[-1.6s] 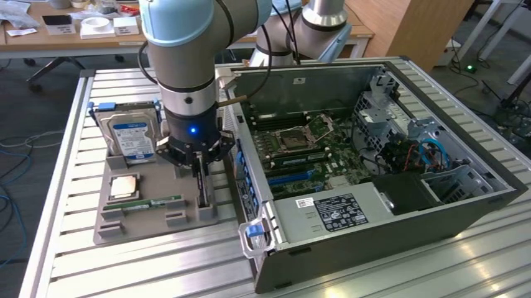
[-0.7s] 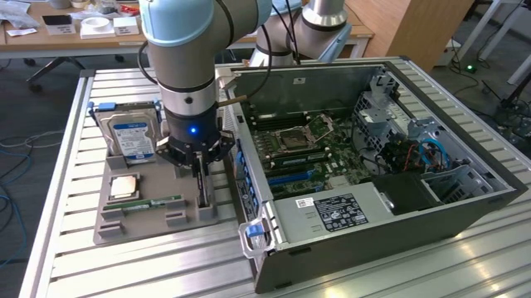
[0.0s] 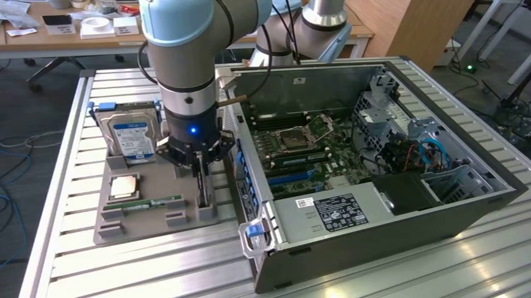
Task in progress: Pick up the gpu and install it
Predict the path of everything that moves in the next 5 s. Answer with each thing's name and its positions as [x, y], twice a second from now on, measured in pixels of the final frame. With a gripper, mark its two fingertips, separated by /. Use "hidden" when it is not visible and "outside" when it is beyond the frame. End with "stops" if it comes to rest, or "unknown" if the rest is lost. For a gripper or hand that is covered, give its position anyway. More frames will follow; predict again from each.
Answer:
black graphics card: [200, 176] [200, 175] [200, 172] [199, 167] [199, 163] [198, 157] [198, 151] [197, 144] [197, 138] [196, 129] [195, 118]
gripper: [205, 170]/[197, 171] [205, 169]/[197, 170] [205, 166]/[196, 167] [204, 162]/[196, 163] [204, 157]/[195, 158] [203, 153]/[194, 155] [203, 148]/[194, 149] [202, 143]/[193, 144] [202, 136]/[192, 137] [201, 127]/[191, 128] [200, 119]/[190, 120]

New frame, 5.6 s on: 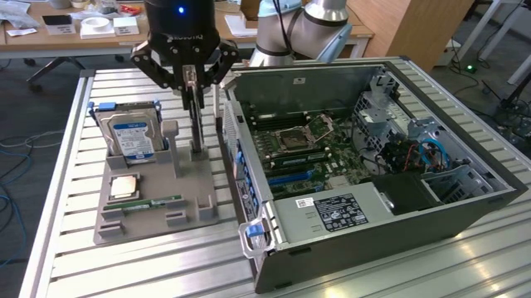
black graphics card: [194, 105] [193, 95] [193, 89] [193, 89] [196, 89] [204, 89] [219, 88] [234, 88] [250, 87] [265, 86] [279, 85]
gripper: [199, 107]/[189, 108] [198, 98]/[187, 98] [198, 94]/[187, 95] [198, 94]/[187, 95] [201, 94]/[190, 95] [210, 93]/[199, 94] [223, 92]/[212, 93] [238, 90]/[227, 91] [252, 89]/[241, 90] [265, 88]/[256, 88] [279, 86]/[269, 87]

